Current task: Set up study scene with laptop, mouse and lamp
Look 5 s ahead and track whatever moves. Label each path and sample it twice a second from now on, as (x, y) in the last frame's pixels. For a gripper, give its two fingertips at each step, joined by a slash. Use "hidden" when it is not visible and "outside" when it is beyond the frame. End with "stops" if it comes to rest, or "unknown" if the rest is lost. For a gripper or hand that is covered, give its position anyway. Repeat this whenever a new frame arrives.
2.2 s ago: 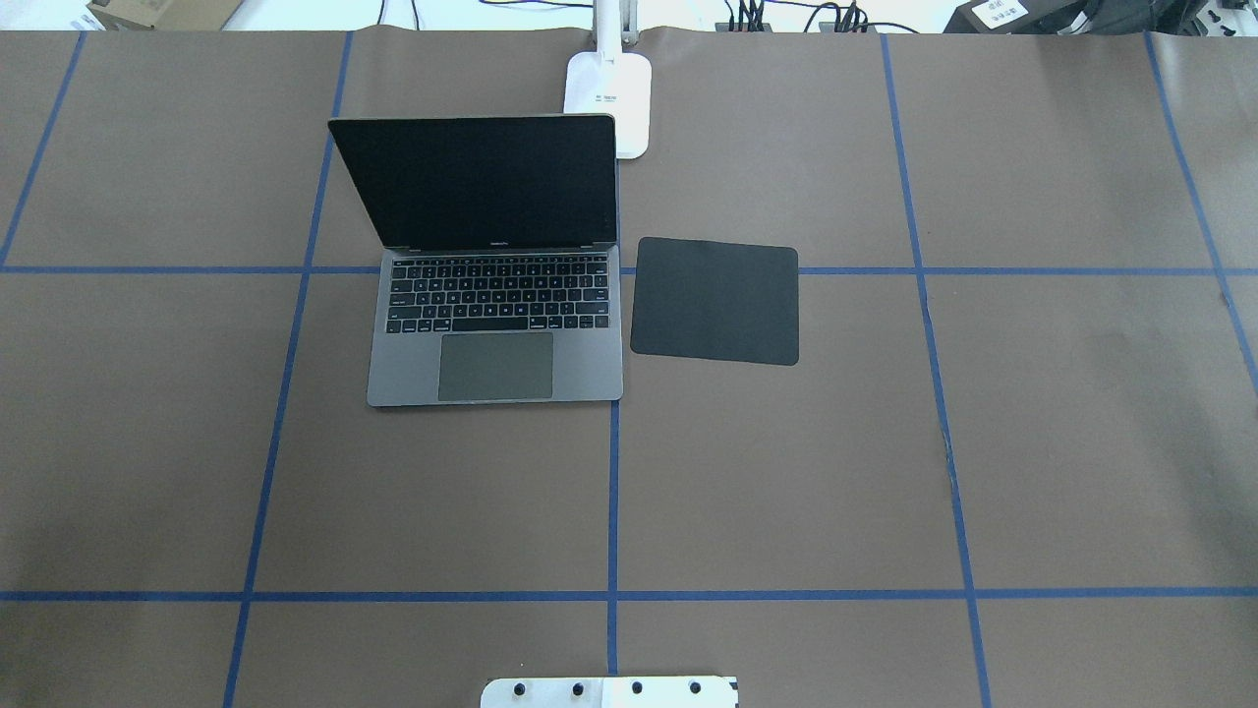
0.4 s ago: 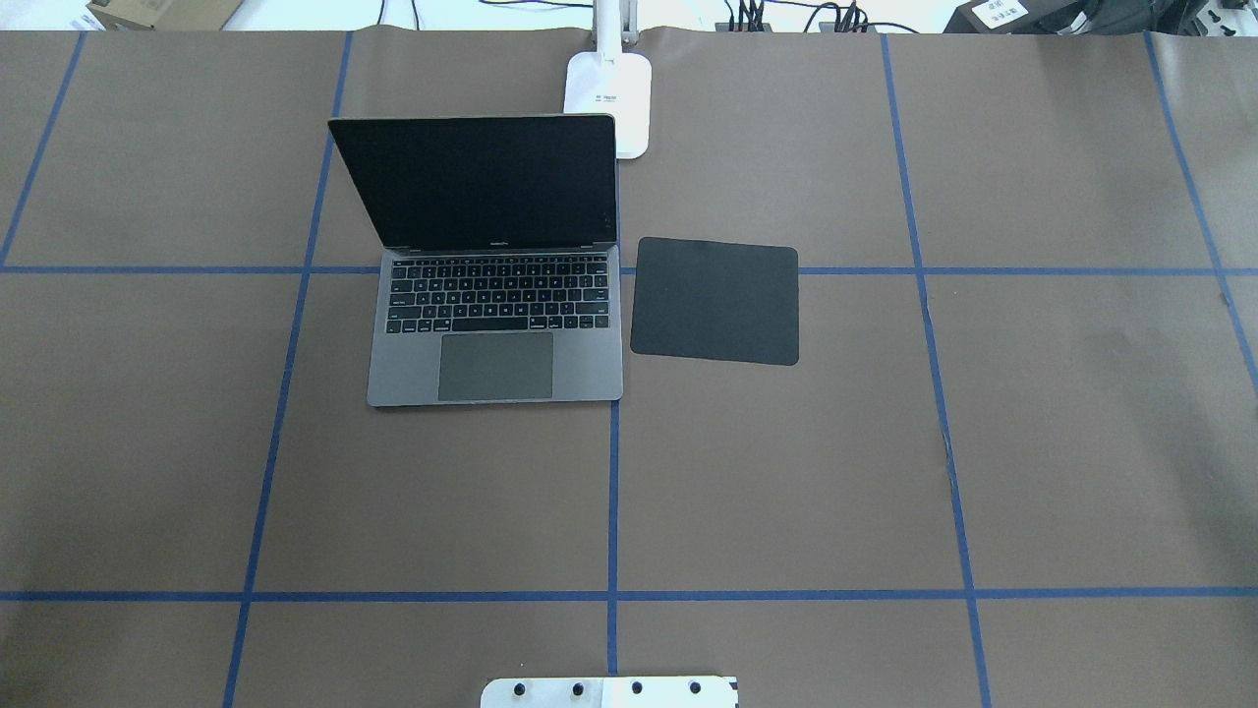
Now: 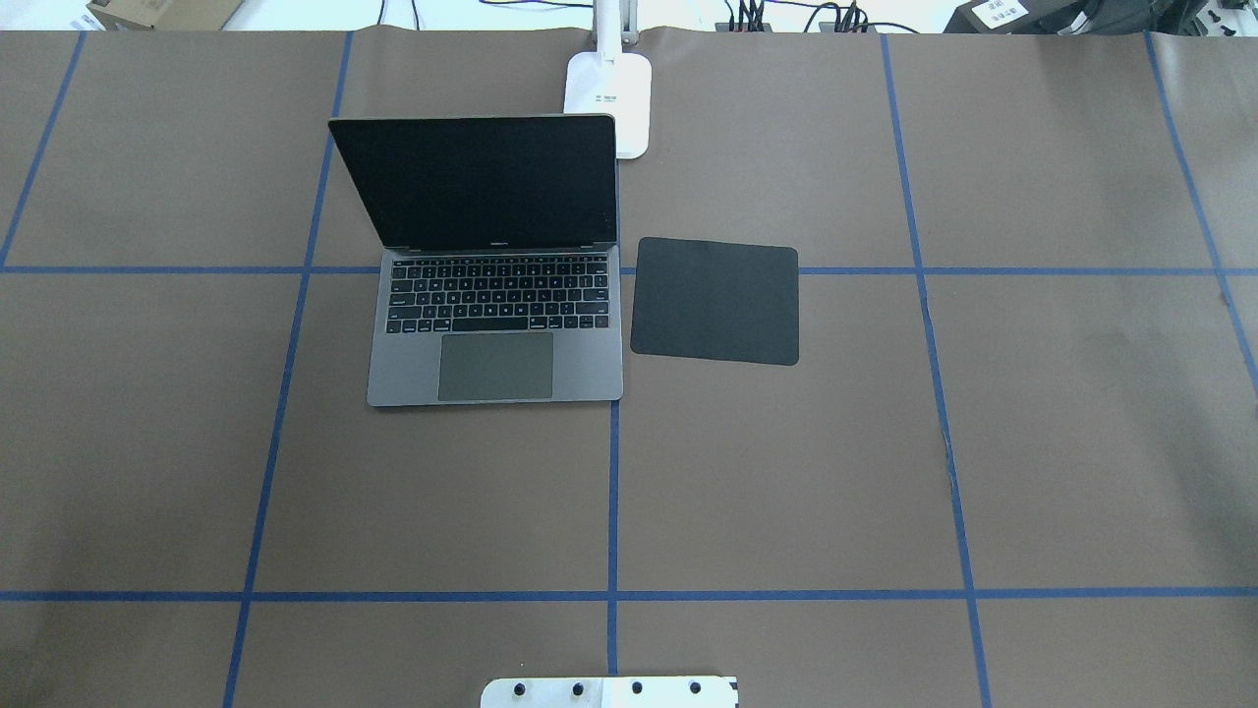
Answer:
white computer mouse: hidden (20, 663) (151, 574) (305, 463) (486, 355) (604, 278) (643, 247) (672, 269) (679, 281) stops
robot's left gripper: outside outside (127, 615)/(174, 611) (297, 489)/(349, 480) (467, 387)/(520, 376) (586, 309)/(636, 299) (633, 268)/(679, 259) (652, 287)/(698, 281) (651, 287)/(715, 280) (621, 262)/(695, 256) (450, 244)/(527, 246)

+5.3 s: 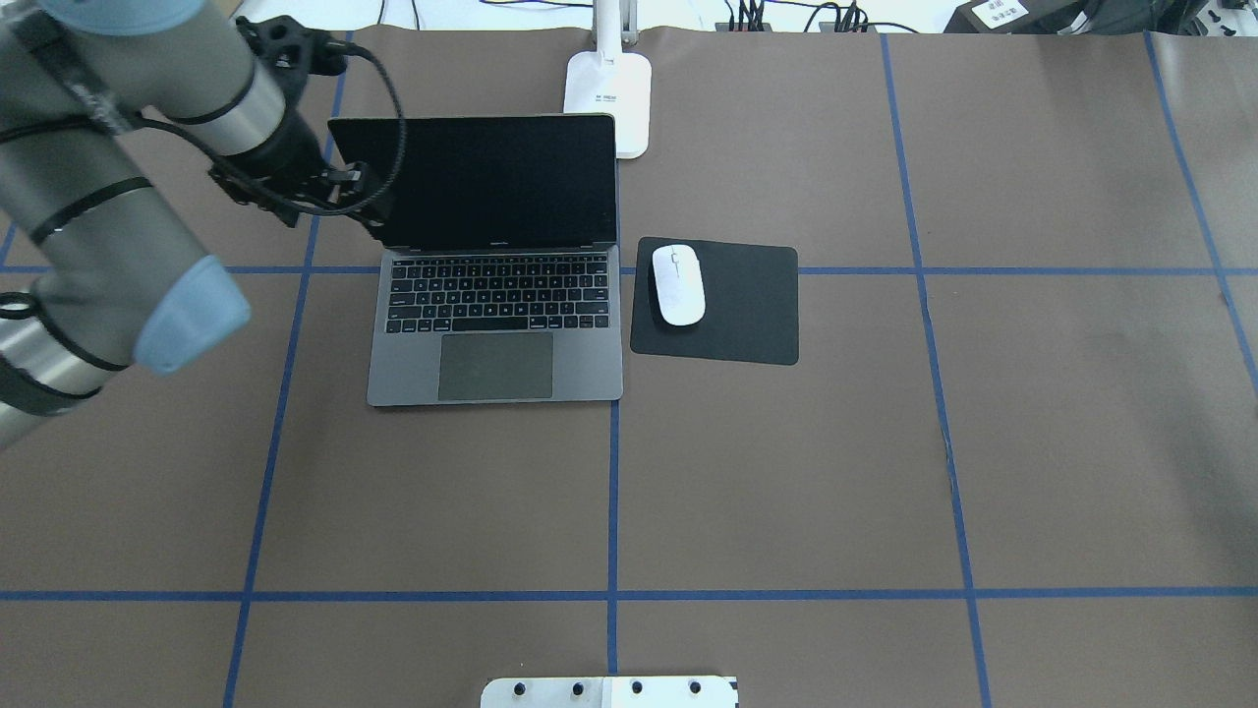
robot's left gripper: (303, 220)/(382, 231) (12, 190)/(92, 220) outside outside outside outside outside outside stops

